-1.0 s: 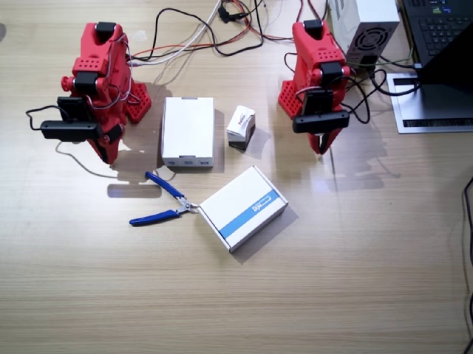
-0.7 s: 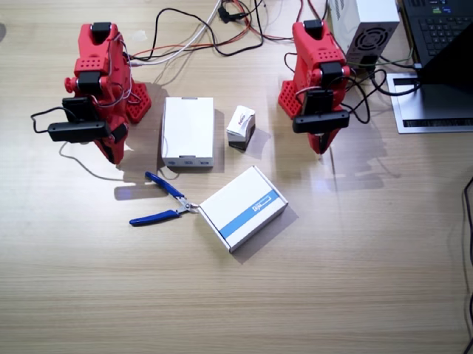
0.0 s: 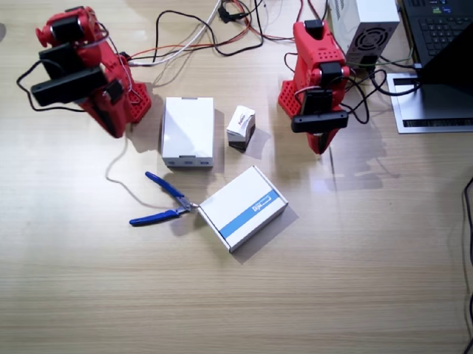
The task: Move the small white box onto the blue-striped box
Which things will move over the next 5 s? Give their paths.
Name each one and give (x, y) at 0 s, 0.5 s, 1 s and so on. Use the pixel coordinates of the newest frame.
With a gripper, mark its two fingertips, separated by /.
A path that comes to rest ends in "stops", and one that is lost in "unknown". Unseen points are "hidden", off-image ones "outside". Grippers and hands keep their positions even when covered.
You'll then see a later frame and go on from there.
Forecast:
small white box: (241, 128) (241, 128) (241, 128) (242, 129) (243, 129) (229, 130) (205, 131) (190, 127) (191, 121) stops
robot's left gripper: (321, 156)/(321, 156) (321, 156)/(321, 156) (321, 156)/(321, 156) (321, 156)/(321, 156) (321, 156)/(321, 156) (321, 156)/(321, 156) (321, 156)/(321, 156) (321, 156)/(321, 156) (321, 156)/(321, 156) (321, 156)/(321, 156) (281, 112)/(256, 113)
robot's right gripper: (121, 139)/(121, 139) (216, 124)/(224, 122) (239, 103)/(269, 95) (229, 119)/(258, 119) (235, 134)/(259, 136) (233, 124)/(243, 125) (204, 135)/(214, 137) (191, 134)/(202, 137) (185, 118)/(203, 119) (169, 123)/(189, 124) (89, 147)/(100, 159)

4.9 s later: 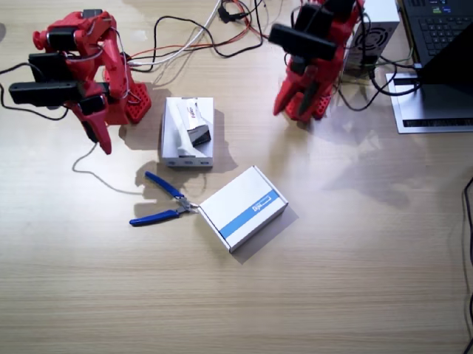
small white box: (194, 122) (194, 122) (194, 122) (194, 124) (205, 133) (231, 170) (249, 197) stops
robot's left gripper: (299, 123)/(282, 123) (230, 105)/(193, 122) (210, 107)/(173, 126) (210, 137)/(180, 153) (210, 134)/(191, 142) (251, 178)/(235, 192) (264, 202)/(244, 225) (275, 172)/(250, 194) (331, 184)/(331, 184) (319, 156)/(319, 156) (319, 156)/(319, 156)
robot's right gripper: (99, 144)/(111, 154) (85, 169)/(93, 183) (99, 167)/(99, 167) (99, 167)/(99, 167) (99, 167)/(99, 167) (99, 167)/(99, 167) (99, 167)/(99, 167) (99, 167)/(99, 167) (99, 167)/(99, 167) (103, 164)/(103, 164) (103, 164)/(103, 164)

